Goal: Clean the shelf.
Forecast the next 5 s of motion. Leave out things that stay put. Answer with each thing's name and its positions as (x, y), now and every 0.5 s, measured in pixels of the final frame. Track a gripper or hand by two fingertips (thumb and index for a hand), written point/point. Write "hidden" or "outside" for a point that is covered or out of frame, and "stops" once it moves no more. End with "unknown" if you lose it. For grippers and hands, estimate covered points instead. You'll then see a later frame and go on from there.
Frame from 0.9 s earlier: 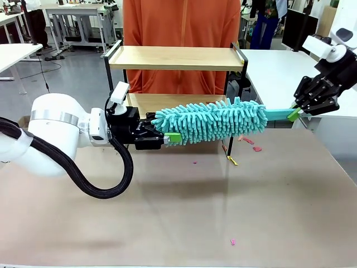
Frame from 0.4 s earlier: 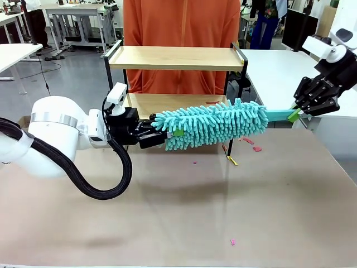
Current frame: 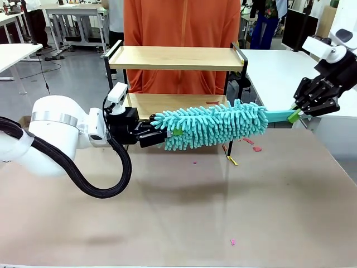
turquoise microfiber duster: (226, 124) (228, 126) (230, 130) (230, 130) (226, 111) (220, 80) (151, 4) (69, 5) (28, 23) (26, 50) (35, 69)
robot's left gripper: (185, 131)/(186, 128) (185, 131)/(186, 128) (185, 132)/(186, 129) (185, 132)/(186, 129) (185, 132)/(186, 129) (172, 87)/(173, 84) (110, 3)/(109, 1) (34, 0)/(31, 0) outside (5, 60)/(1, 60) (19, 75)/(15, 75)
robot's right gripper: (286, 119)/(288, 121) (286, 110)/(298, 125) (303, 74)/(316, 90) outside outside stops

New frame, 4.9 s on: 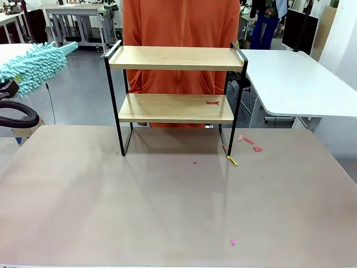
turquoise microfiber duster: (35, 68) (35, 71) (35, 71) (37, 70) (41, 71) (45, 72) (51, 73) (56, 73) (48, 85) hidden hidden
human hand: outside outside (42, 57)/(60, 77) (56, 52)/(69, 65) (60, 53)/(73, 65) (66, 53)/(78, 66) (71, 54)/(83, 66) (76, 54)/(88, 67) (64, 65)/(77, 74) (137, 94)/(141, 99) outside
robot's left gripper: (18, 74)/(14, 74) (20, 77)/(16, 77) (19, 76)/(15, 76) (20, 76)/(16, 76) (26, 78)/(5, 78) (2, 51)/outside outside outside outside stops

